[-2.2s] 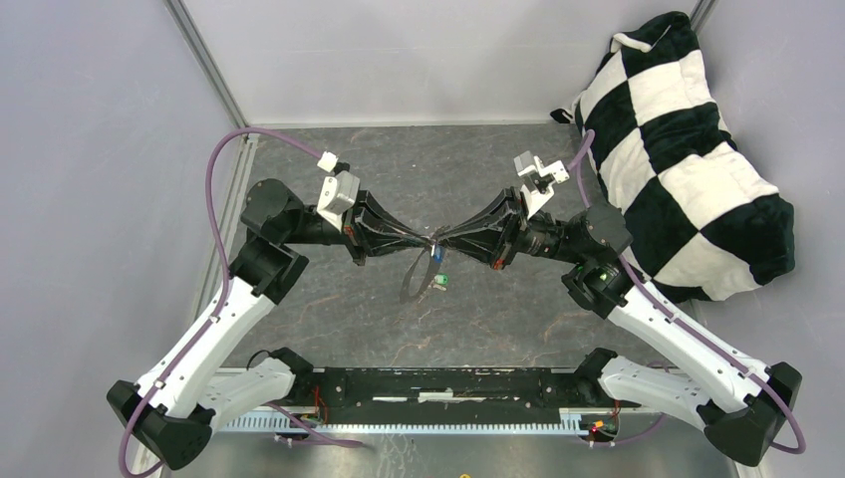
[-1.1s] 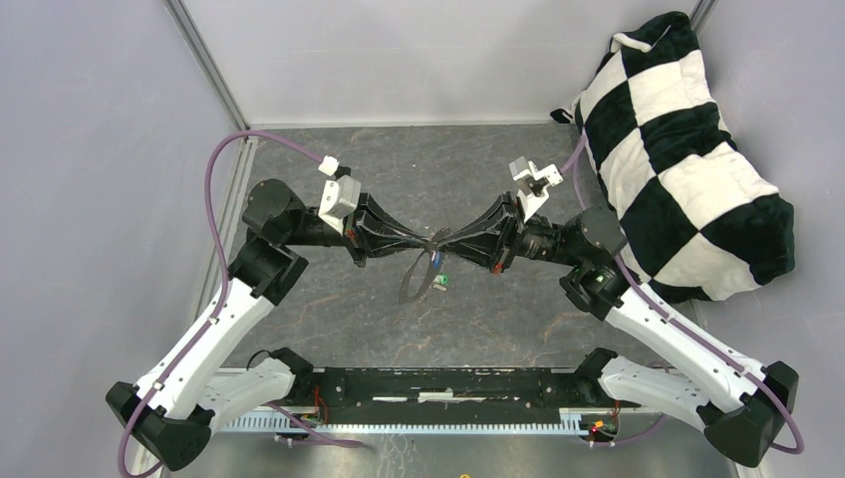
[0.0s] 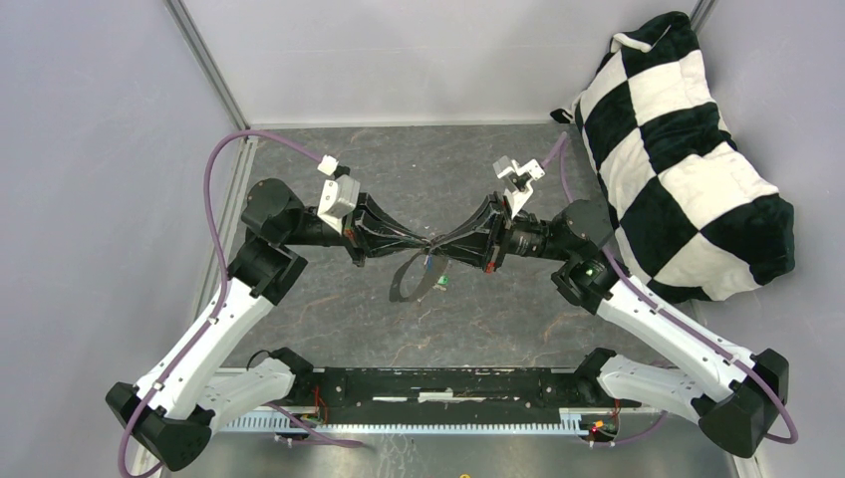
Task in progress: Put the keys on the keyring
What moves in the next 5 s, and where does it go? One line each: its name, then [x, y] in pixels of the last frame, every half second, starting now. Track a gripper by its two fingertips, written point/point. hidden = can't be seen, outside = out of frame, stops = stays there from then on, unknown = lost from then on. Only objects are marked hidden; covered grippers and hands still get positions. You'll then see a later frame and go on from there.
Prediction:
large flat metal keyring: [419, 271] [422, 269] [424, 271] [426, 272] [424, 268] [422, 264] [423, 259] [423, 255] [425, 250] [431, 249] [431, 256]
key with blue tag: [429, 264] [429, 263] [433, 260] [435, 256] [433, 255] [434, 251] [433, 248] [438, 261] [439, 282] [432, 306] [421, 309]
robot's left gripper: [427, 242]/[427, 242] [426, 242]/[426, 242] [428, 245]/[428, 245] [428, 239]/[428, 239] [428, 238]/[428, 238] [429, 232]/[429, 245] [424, 249]/[425, 276] [424, 261]/[424, 261] [413, 236]/[413, 236] [423, 245]/[423, 245] [424, 247]/[424, 247]
robot's right gripper: [429, 247]/[429, 247] [430, 246]/[430, 241] [439, 230]/[440, 215] [434, 237]/[434, 226] [430, 235]/[430, 235] [430, 231]/[430, 231] [433, 225]/[433, 225] [433, 224]/[433, 224] [446, 243]/[451, 227] [449, 242]/[468, 220] [444, 252]/[452, 238]

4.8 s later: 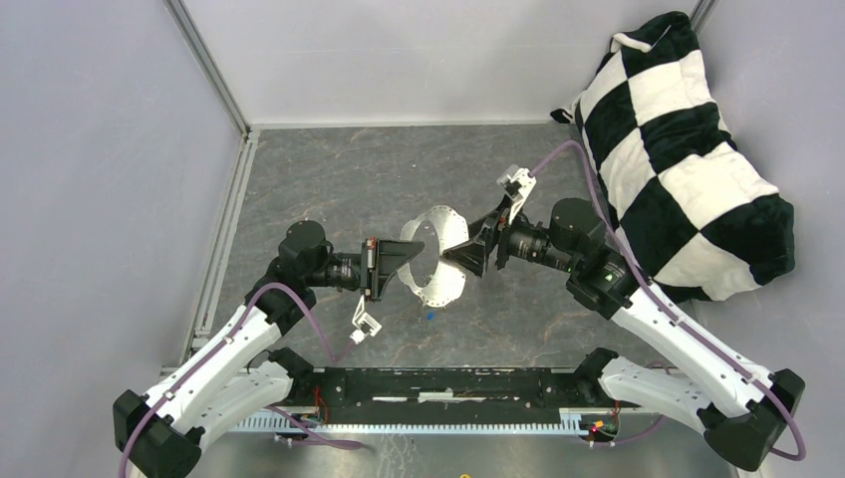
large flat metal keyring: [433, 256] [430, 257] [437, 255] [444, 262] [441, 271] [438, 275] [434, 286] [430, 297] [426, 306] stops
key with blue tag: [429, 316] [425, 301] [446, 290] [459, 297] [452, 309] [448, 308] [444, 321] [439, 335] [436, 346] [439, 343] [440, 339]
robot's left gripper: [424, 248]/[424, 248] [419, 249]/[418, 251] [410, 262]/[395, 290] [425, 230]/[426, 272] [436, 252]/[436, 263] [436, 259]/[436, 259] [434, 266]/[434, 266] [427, 287]/[427, 287] stops
robot's right gripper: [445, 251]/[460, 231] [445, 242]/[445, 242] [450, 239]/[450, 239] [454, 253]/[454, 253] [450, 261]/[450, 261] [448, 263]/[448, 263] [449, 272]/[451, 257] [452, 256]/[451, 230] [437, 266]/[430, 242] [438, 278]/[427, 253] [426, 283]/[420, 271]

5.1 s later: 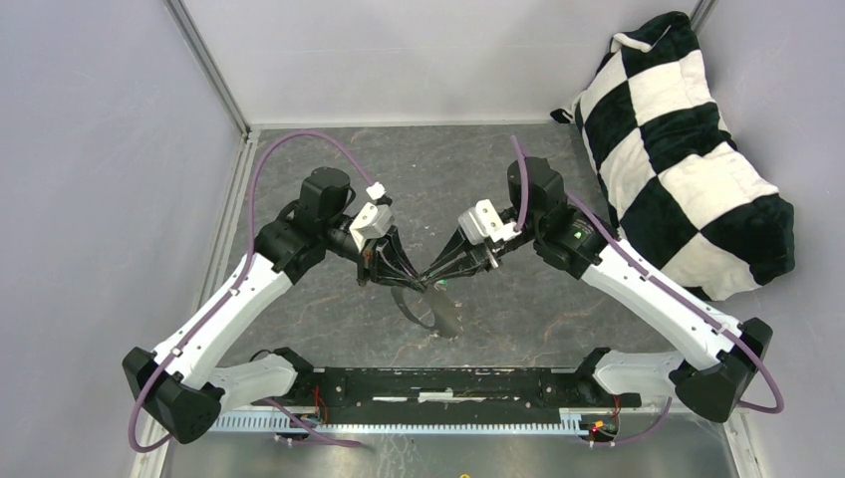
large flat metal keyring: [426, 306] [415, 274] [439, 293] [431, 293] [420, 294] [418, 300] [425, 296] [419, 303] [408, 313] [402, 307] [397, 309]
key with blue tag: [440, 338] [407, 277] [455, 333] [429, 306] [414, 310] [411, 323] [440, 315] [436, 322] [417, 337] [405, 320] [394, 331]
robot's left gripper: [426, 290]/[426, 290] [426, 258]/[420, 289] [417, 263]/[416, 277] [421, 265]/[419, 280] [420, 277]/[420, 277] [418, 278]/[418, 278] [418, 277]/[418, 277] [414, 284]/[414, 284] [404, 295]/[404, 295] [394, 295]/[394, 295] [394, 297]/[394, 297]
robot's right gripper: [424, 279]/[422, 276] [423, 261]/[423, 261] [430, 264]/[430, 264] [421, 268]/[421, 268] [416, 273]/[416, 273] [414, 272]/[414, 272] [414, 272]/[414, 272] [424, 266]/[427, 237] [456, 286]/[473, 263] [451, 296]/[465, 280] [430, 286]/[438, 269]

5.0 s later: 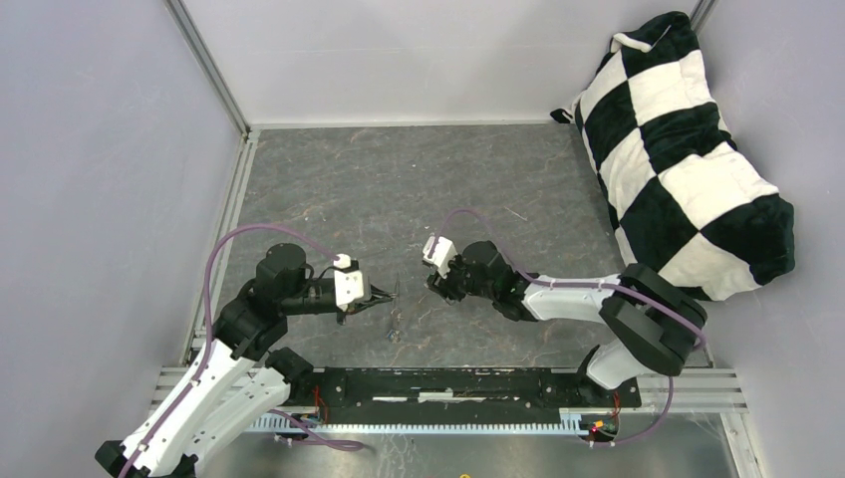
large flat metal keyring: [396, 309] [397, 310] [398, 310] [397, 308] [396, 309] [398, 307] [399, 300] [399, 293] [400, 286] stops
key with blue tag: [393, 333] [391, 332] [395, 330] [395, 330] [396, 329] [395, 330] [397, 327] [398, 321] [399, 316] stops
robot's left gripper: [394, 297]/[394, 297] [394, 297]/[394, 297] [394, 297]/[394, 297] [393, 298]/[393, 298] [393, 298]/[393, 298] [394, 297]/[394, 297] [397, 289]/[397, 289] [400, 278]/[400, 278] [401, 274]/[401, 274] stops
robot's right gripper: [430, 287]/[437, 270] [424, 286]/[430, 272] [431, 276]/[431, 275] [426, 281]/[432, 269] [425, 278]/[428, 273] [427, 269]/[427, 269] [435, 279]/[435, 279] [418, 289]/[418, 289] [409, 275]/[409, 275] [405, 275]/[405, 275] [403, 271]/[403, 271]

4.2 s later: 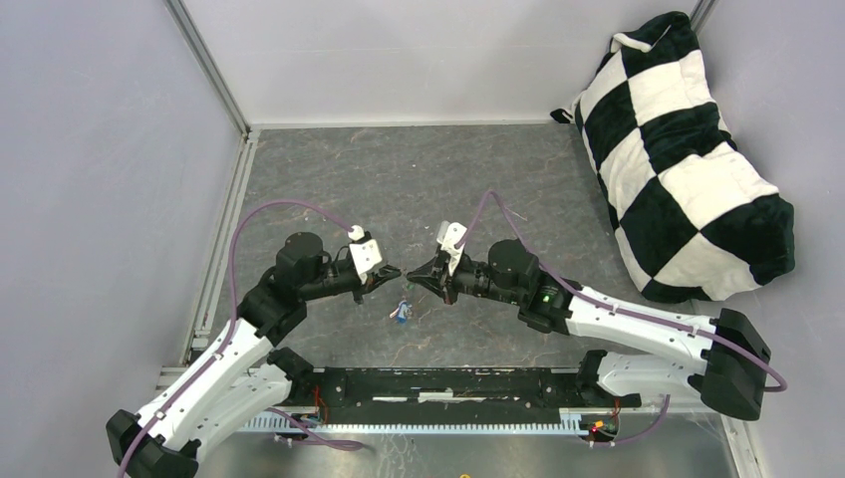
large flat metal keyring: [400, 283] [400, 281] [400, 280] [400, 280] [400, 279] [399, 279] [400, 280] [405, 281] [413, 284] [420, 286] [425, 286]
key with blue tag: [400, 313] [401, 312] [401, 311] [401, 310] [401, 309] [403, 309] [404, 309] [409, 309] [415, 310] [422, 310] [427, 309]
key with green tag: [409, 281] [408, 282] [407, 283] [408, 283] [409, 280] [408, 275] [409, 274] [412, 273] [418, 274] [424, 277] [429, 280]
robot's left gripper: [401, 272]/[401, 272] [402, 272]/[402, 272] [402, 271]/[402, 271] [402, 270]/[402, 270] [401, 269]/[401, 269] [401, 268]/[401, 268] [400, 269]/[400, 269] [403, 269]/[403, 269] [408, 267]/[408, 267] [418, 263]/[418, 263] [422, 268]/[422, 268]
robot's right gripper: [407, 275]/[407, 275] [403, 273]/[403, 273] [402, 268]/[402, 268] [400, 267]/[400, 267] [403, 263]/[403, 263] [408, 263]/[408, 263] [410, 262]/[410, 262] [415, 263]/[415, 263] [417, 262]/[418, 261] [422, 261]/[430, 237] [424, 269]/[427, 242]

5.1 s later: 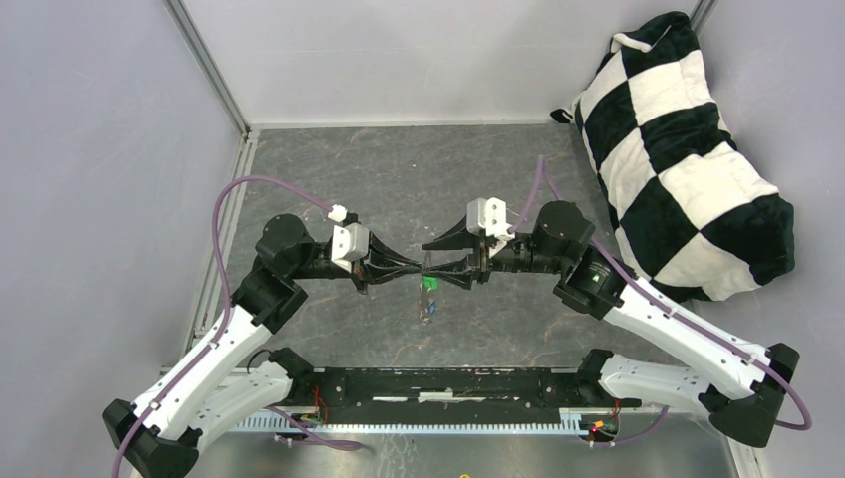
large flat metal keyring: [426, 287] [426, 289] [425, 288] [425, 284] [425, 284] [429, 280] [429, 283] [429, 279] [428, 277] [430, 273] [419, 271]
robot's right gripper: [421, 269]/[422, 247] [422, 263]/[423, 259] [421, 254]/[421, 254] [421, 256]/[421, 256] [415, 260]/[416, 247] [447, 255]/[454, 231] [448, 273]/[453, 249] [441, 273]/[443, 257] [437, 270]/[437, 261] [444, 262]/[444, 262] [435, 260]/[436, 259]

